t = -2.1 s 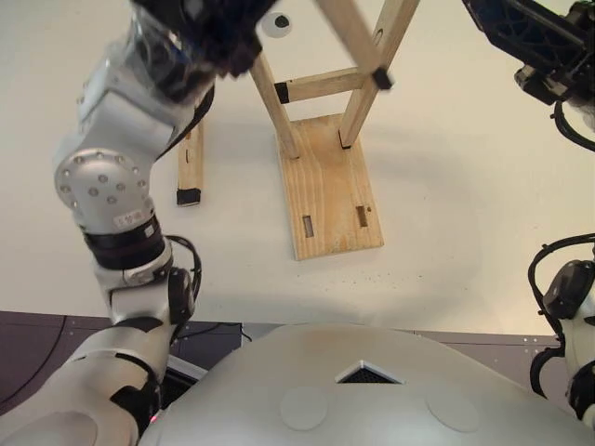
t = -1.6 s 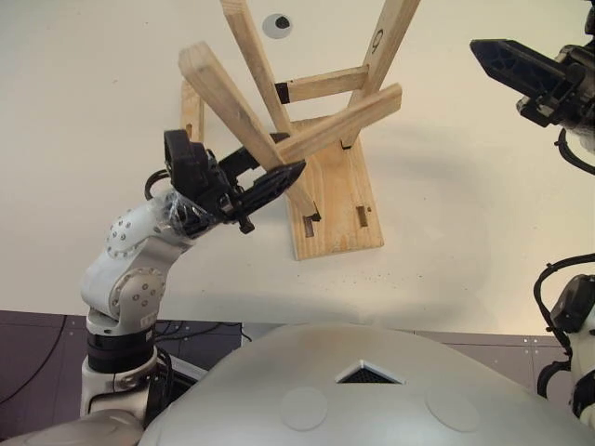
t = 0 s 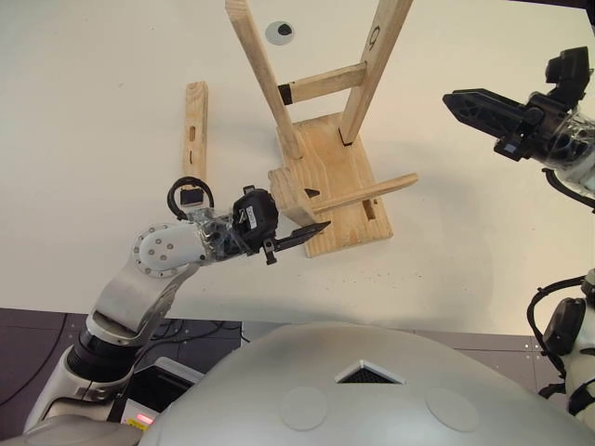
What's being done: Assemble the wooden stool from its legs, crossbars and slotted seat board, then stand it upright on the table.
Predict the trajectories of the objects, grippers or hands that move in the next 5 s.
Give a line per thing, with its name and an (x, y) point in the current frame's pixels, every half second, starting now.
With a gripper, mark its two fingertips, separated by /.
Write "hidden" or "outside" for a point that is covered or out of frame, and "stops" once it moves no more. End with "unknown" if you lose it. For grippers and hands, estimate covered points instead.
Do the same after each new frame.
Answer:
wooden seat board with two joined legs: (331, 146) (331, 146) (318, 93) stops
wooden leg with crossbar: (317, 198) (315, 196) (284, 123) (284, 118) stops
slotted wooden leg: (192, 142) (192, 142) (192, 142) (192, 142) (190, 140) (182, 133) hidden hidden hidden (380, 67) (395, 72)
left gripper: (331, 222)/(321, 192) (328, 223)/(320, 192) (297, 156)/(292, 125) (244, 145)/(215, 120) (213, 161)/(176, 155) (191, 167)/(161, 166) outside outside outside (232, 0)/(212, 0) (230, 4)/(210, 0)
right gripper: (443, 98)/(452, 92) (433, 100)/(443, 95) (431, 90)/(443, 85) (429, 94)/(441, 90) (426, 101)/(439, 96) (420, 104)/(434, 101) outside outside outside (363, 72)/(381, 63) (366, 98)/(376, 77)

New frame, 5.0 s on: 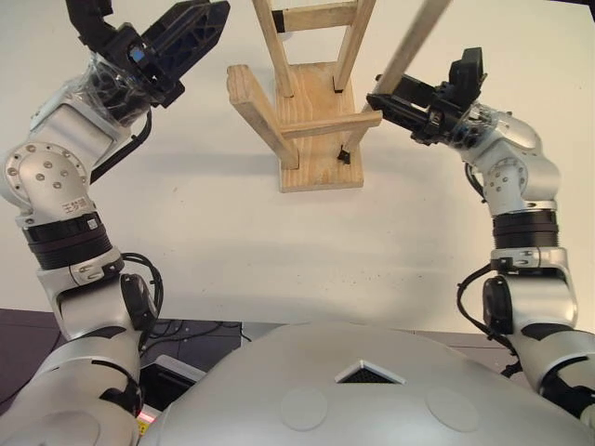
wooden seat board with two joined legs: (318, 90) (315, 78) (325, 82) (321, 81) (318, 82) (316, 82) (311, 83) (305, 84) (306, 82) (299, 96) (286, 115)
wooden leg with crossbar: (285, 117) (284, 101) (294, 100) (287, 101) (280, 101) (271, 100) (263, 100) (257, 100) (254, 97) (316, 121) (384, 125)
slotted wooden leg: (395, 72) (420, 86) (406, 84) (401, 82) (394, 83) (383, 86) (372, 88) (363, 91) (364, 91) (401, 70) (399, 53)
left gripper: (230, 4)/(210, 0) (230, 14)/(210, 10) (244, 35)/(224, 31) (367, 13)/(351, 12) (405, 65)/(396, 49) (356, 124)/(353, 98) (345, 118)/(343, 90) (349, 115)/(346, 68) (351, 113)/(348, 55) (325, 150)/(315, 125) (296, 199)/(288, 173)
right gripper: (366, 98)/(376, 77) (384, 117)/(396, 91) (376, 126)/(389, 93) (370, 125)/(384, 92) (364, 126)/(379, 92) (355, 128)/(370, 95) (344, 129)/(361, 97) (335, 131)/(353, 99) (344, 153)/(358, 125) (354, 174)/(369, 138) (374, 164)/(396, 123)

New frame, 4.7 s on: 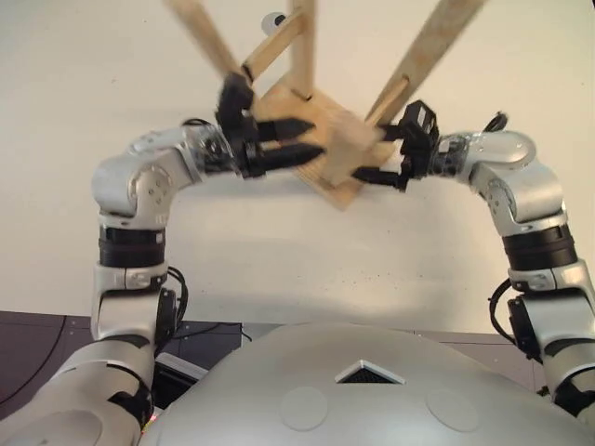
wooden seat board with two joined legs: (290, 107) (284, 121) (284, 121) (286, 124) (297, 144) (305, 149) (313, 153) (321, 158) (318, 158) (335, 154) (326, 106)
wooden leg with crossbar: (358, 139) (402, 116) (402, 116) (406, 113) (428, 84) (417, 77) (407, 71) (397, 65) (394, 65) (407, 50) (405, 50)
slotted wooden leg: (420, 56) (385, 51) (384, 51) (381, 52) (383, 63) (379, 85) (374, 107) (370, 128) (368, 128) (393, 126) (388, 85)
left gripper: (325, 150)/(315, 125) (277, 232)/(271, 204) (272, 164)/(256, 135) (272, 163)/(259, 146) (269, 157)/(256, 138) (267, 183)/(253, 151) (266, 208)/(250, 164) (264, 234)/(247, 177) (275, 222)/(264, 188) (268, 219)/(258, 196) (254, 140)/(242, 126)
right gripper: (351, 174)/(370, 130) (390, 157)/(414, 118) (363, 177)/(386, 141) (365, 164)/(379, 145) (385, 163)/(395, 142) (397, 177)/(408, 145) (408, 191)/(420, 148) (420, 205)/(432, 151) (394, 199)/(411, 168) (418, 208)/(429, 184) (425, 134)/(435, 119)

